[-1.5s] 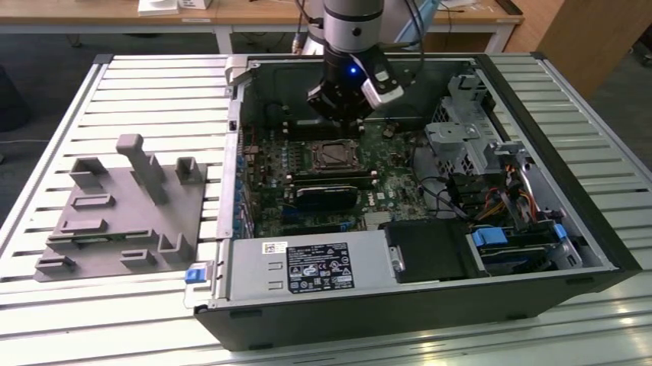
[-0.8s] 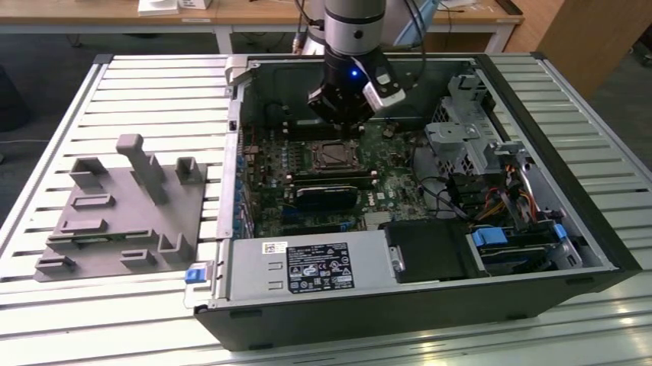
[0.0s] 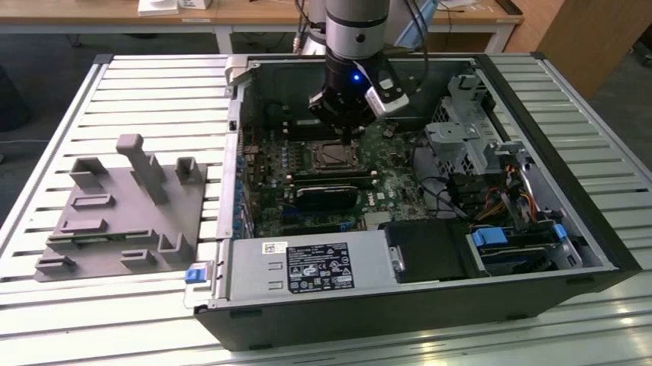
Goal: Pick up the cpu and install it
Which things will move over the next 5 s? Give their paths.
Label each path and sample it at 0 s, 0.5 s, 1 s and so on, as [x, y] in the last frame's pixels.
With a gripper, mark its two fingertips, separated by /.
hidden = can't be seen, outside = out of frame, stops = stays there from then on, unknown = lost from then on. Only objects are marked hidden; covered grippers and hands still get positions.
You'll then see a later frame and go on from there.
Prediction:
gripper: [345, 145]/[345, 145] [347, 152]/[346, 152] [346, 156]/[346, 156] [346, 161]/[345, 161] [335, 164]/[334, 164] [330, 166]/[330, 166] [330, 169]/[329, 169] [329, 168]/[329, 168] [328, 171]/[328, 171] stops

